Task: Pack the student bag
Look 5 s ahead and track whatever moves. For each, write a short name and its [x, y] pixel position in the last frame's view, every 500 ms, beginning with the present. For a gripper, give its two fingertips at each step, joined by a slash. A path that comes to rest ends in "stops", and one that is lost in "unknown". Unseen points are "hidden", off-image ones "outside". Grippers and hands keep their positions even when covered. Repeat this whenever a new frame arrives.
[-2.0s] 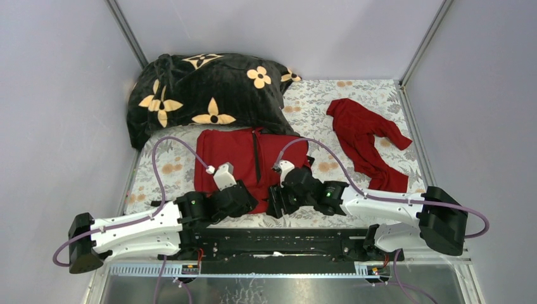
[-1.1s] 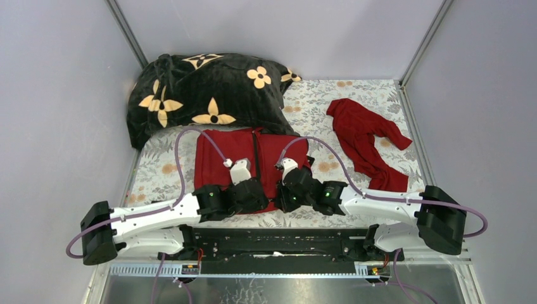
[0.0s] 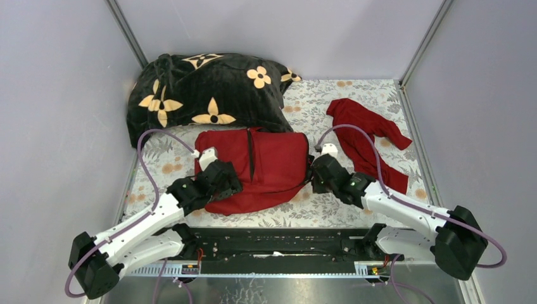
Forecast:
red backpack: [250, 170] [250, 170] [250, 170] [249, 170] [248, 170] [245, 172] [247, 171] [247, 173] [246, 175] [244, 176] [242, 178]
robot's left gripper: [222, 191]/[241, 184] [268, 199]/[292, 210] [284, 189]/[305, 204] [286, 179]/[294, 184] [282, 176]/[282, 176] [271, 189]/[271, 189] [258, 189]/[281, 200] [282, 180]/[301, 189] [291, 182]/[291, 182] [286, 195]/[286, 195] [268, 206]/[268, 206]
robot's right gripper: [313, 183]/[313, 183] [313, 174]/[313, 174] [310, 171]/[310, 171] [311, 171]/[311, 171] [311, 167]/[311, 167] [308, 161]/[308, 161] [315, 158]/[315, 158] [317, 166]/[317, 166] [318, 174]/[318, 174] [309, 176]/[309, 176] [310, 163]/[315, 165]

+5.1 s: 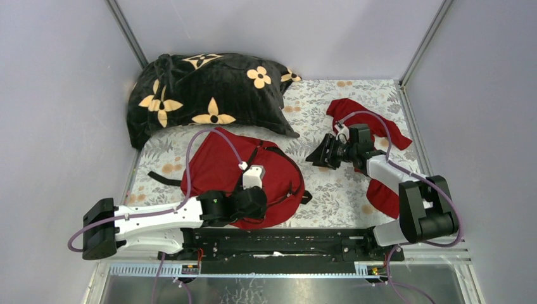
robot's right gripper: [306, 159]/[313, 163] [293, 176]/[295, 177] [290, 152]/[290, 152] [290, 154]/[303, 157] [304, 195]/[316, 196] [293, 199]/[301, 198] [286, 196]/[292, 196] [291, 190]/[291, 190] [292, 189]/[292, 189] [285, 195]/[285, 195] [281, 202]/[281, 202]

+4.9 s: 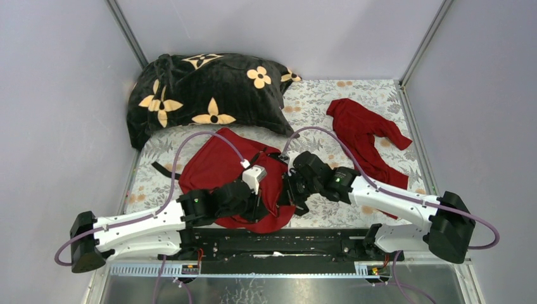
robot's left gripper: [268, 212]/[268, 212] [257, 204]/[267, 208] [251, 194]/[264, 198] [285, 197]/[303, 207] [266, 197]/[280, 205] [277, 208]/[282, 214] [280, 208]/[280, 208] [280, 208]/[280, 208] [275, 215]/[275, 215] [270, 200]/[289, 211] [284, 212]/[293, 218]
robot's right gripper: [279, 203]/[279, 203] [277, 203]/[282, 201] [269, 202]/[280, 196] [312, 179]/[329, 182] [306, 186]/[321, 189] [305, 190]/[320, 194] [301, 189]/[316, 194] [294, 191]/[303, 196] [298, 187]/[298, 187] stops

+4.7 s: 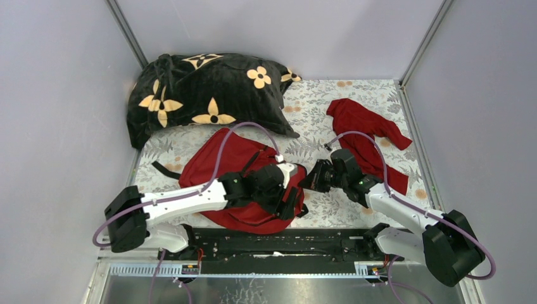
robot's left gripper: [278, 207]/[293, 216] [287, 213]/[293, 217] [287, 212]/[287, 212] [274, 220]/[274, 220] [278, 205]/[285, 207] [243, 196]/[262, 195] [243, 196]/[263, 195] [248, 194]/[269, 193] [273, 188]/[290, 188] [270, 186]/[270, 186] [265, 188]/[265, 188]
robot's right gripper: [299, 184]/[299, 184] [299, 185]/[299, 185] [300, 185]/[300, 185] [301, 182]/[301, 182] [294, 187]/[305, 187] [318, 184]/[326, 187] [278, 181]/[286, 181] [284, 176]/[296, 174] [281, 176]/[293, 174] [289, 174]/[300, 174] [281, 175]/[289, 175]

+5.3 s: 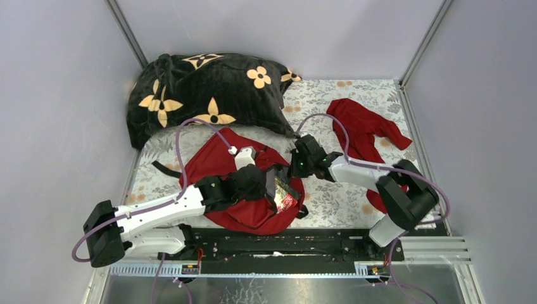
red backpack: [243, 182] [255, 178] [270, 177] [282, 178] [284, 181] [284, 181] [284, 181] [283, 176] [282, 168] stops
robot's left gripper: [265, 189]/[265, 189] [260, 187]/[260, 187] [266, 185]/[266, 185] [270, 179]/[270, 179] [271, 180]/[271, 180] [272, 181]/[272, 181] [271, 177]/[287, 179] [235, 186]/[254, 182] [254, 195]/[257, 194] [249, 184]/[264, 180] [244, 197]/[259, 192]
robot's right gripper: [289, 173]/[289, 173] [305, 171]/[305, 171] [314, 187]/[314, 187] [306, 196]/[312, 189] [302, 201]/[312, 193] [296, 222]/[304, 219] [297, 229]/[300, 225] [308, 191]/[324, 191] [307, 170]/[317, 170] [308, 153]/[323, 150] [271, 213]/[278, 201]

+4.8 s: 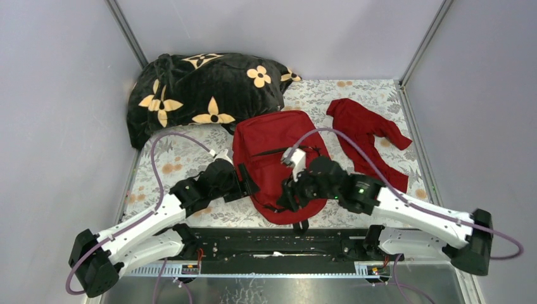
red backpack: [281, 166] [281, 166] [281, 166] [281, 166] [278, 168] [270, 168] stops
robot's left gripper: [244, 193]/[259, 188] [244, 200]/[258, 194] [244, 201]/[259, 195] [254, 198]/[254, 198] [245, 193]/[245, 193] [224, 183]/[224, 183] [227, 169]/[247, 169] [260, 203]/[275, 212] [266, 216]/[268, 217] stops
robot's right gripper: [277, 202]/[284, 192] [265, 219]/[272, 207] [260, 211]/[268, 199] [267, 203]/[267, 203] [295, 204]/[295, 204] [315, 197]/[315, 197] [301, 197]/[307, 194] [292, 199]/[301, 200] [288, 204]/[296, 207] [285, 195]/[295, 194] [281, 205]/[290, 201]

